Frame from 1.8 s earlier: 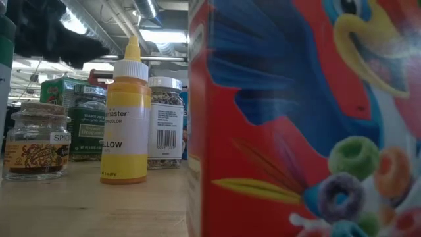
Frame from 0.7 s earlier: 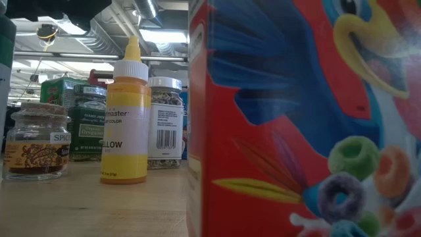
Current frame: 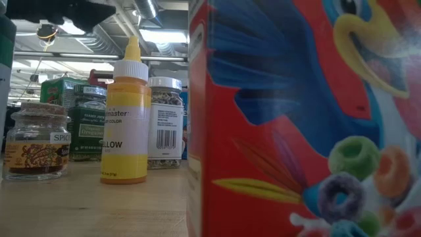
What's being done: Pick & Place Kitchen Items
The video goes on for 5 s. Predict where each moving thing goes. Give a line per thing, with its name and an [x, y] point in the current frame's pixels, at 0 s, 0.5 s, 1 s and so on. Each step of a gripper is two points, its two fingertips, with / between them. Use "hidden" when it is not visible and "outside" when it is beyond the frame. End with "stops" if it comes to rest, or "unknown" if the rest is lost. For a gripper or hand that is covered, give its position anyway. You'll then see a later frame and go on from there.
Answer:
oregano jar with green label: [89, 122] [89, 122] [89, 122] [89, 122] [89, 122] [89, 122] [89, 122] [90, 122] [94, 119] [97, 113] [108, 94]
robot's left gripper: [116, 8]/outside [126, 19]/[104, 7] [127, 58]/[94, 51] [123, 86]/[92, 81] [116, 93]/[82, 87] [114, 97]/[80, 91] [110, 115]/[75, 113] [105, 129]/[71, 129] [102, 127]/[77, 127] [106, 121]/[83, 120] [116, 95]/[96, 94]

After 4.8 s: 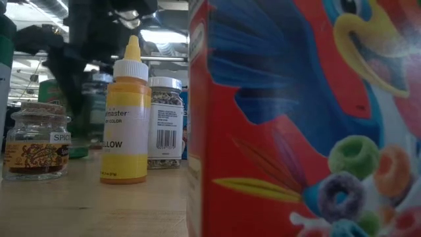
oregano jar with green label: [98, 111] [122, 69] [137, 58] [145, 68] hidden hidden hidden hidden hidden hidden hidden
robot's left gripper: [106, 113]/[83, 112] [129, 69]/[111, 68] [150, 56]/[140, 54] [154, 75]/[150, 72] [150, 108]/[149, 105] [155, 118]/[155, 117] [162, 118]/[160, 117] [161, 130]/[160, 129] stops

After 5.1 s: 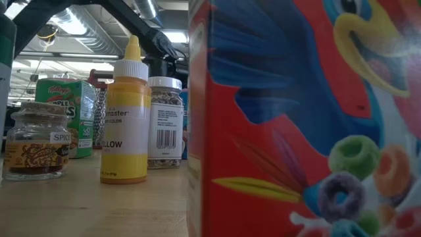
robot's left gripper: [161, 131]/[159, 131] [157, 111]/[156, 108] [145, 77]/[146, 68] [127, 62]/[122, 51] [113, 83]/[107, 83] [109, 85]/[101, 87] stops
robot's right gripper: outside outside outside outside/[267, 10] [256, 7]/[260, 28] [333, 18]/[336, 34] [293, 40]/[294, 60] [267, 51]/[275, 69] [271, 57]/[281, 75] [269, 61]/[279, 76] [272, 81]/[282, 92]

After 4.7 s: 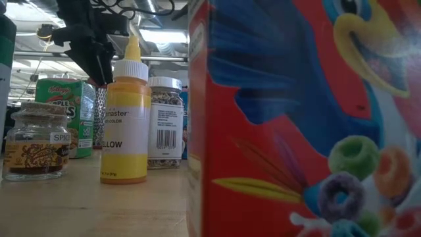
robot's right gripper: [271, 69]/[281, 83] [274, 89]/[282, 99] [276, 91]/[280, 98] [283, 93]/[284, 97] [277, 38]/[277, 42] [269, 16]/[267, 18] [291, 44]/[288, 47] [306, 60]/[301, 60] [296, 88]/[291, 88] [289, 108]/[285, 107] [289, 114]/[285, 113]

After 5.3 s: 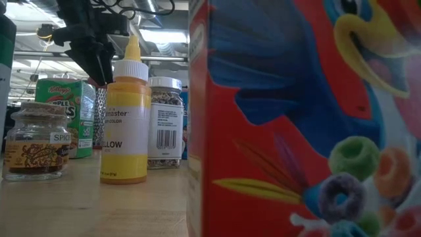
robot's left gripper: [112, 85]/[105, 86] [113, 85]/[105, 86] [113, 85]/[105, 86] [113, 85]/[105, 86] [113, 85]/[105, 86] [118, 82]/[108, 83] [152, 27]/[146, 22] [168, 7]/outside [169, 9]/outside [158, 23]/[153, 9] [153, 28]/[148, 14]
robot's right gripper: [289, 114]/[285, 113] [286, 113]/[282, 113] [288, 113]/[283, 113] [287, 102]/[283, 102] [283, 64]/[279, 64] [281, 18]/[272, 29] outside/[266, 8] [273, 3]/[264, 14] [273, 3]/[265, 15] [297, 10]/[277, 27] [288, 65]/[275, 73]

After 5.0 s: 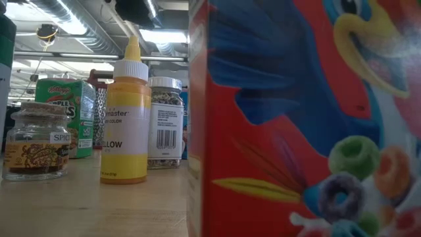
robot's left gripper: [153, 28]/[148, 14] [153, 28]/[147, 15] [153, 28]/[147, 15] [153, 28]/[147, 15] [153, 28]/[147, 15] [151, 29]/[146, 16] [148, 32]/[142, 20] [147, 33]/[140, 21] stops
robot's right gripper: [288, 65]/[275, 73] [291, 92]/[278, 99] [283, 100]/[269, 109] [282, 104]/[271, 110] [282, 103]/[272, 108] [275, 45]/[268, 51] [230, 12]/[228, 15] [219, 70]/[219, 72] [218, 96]/[218, 99] [221, 107]/[221, 109] [223, 113]/[223, 115]

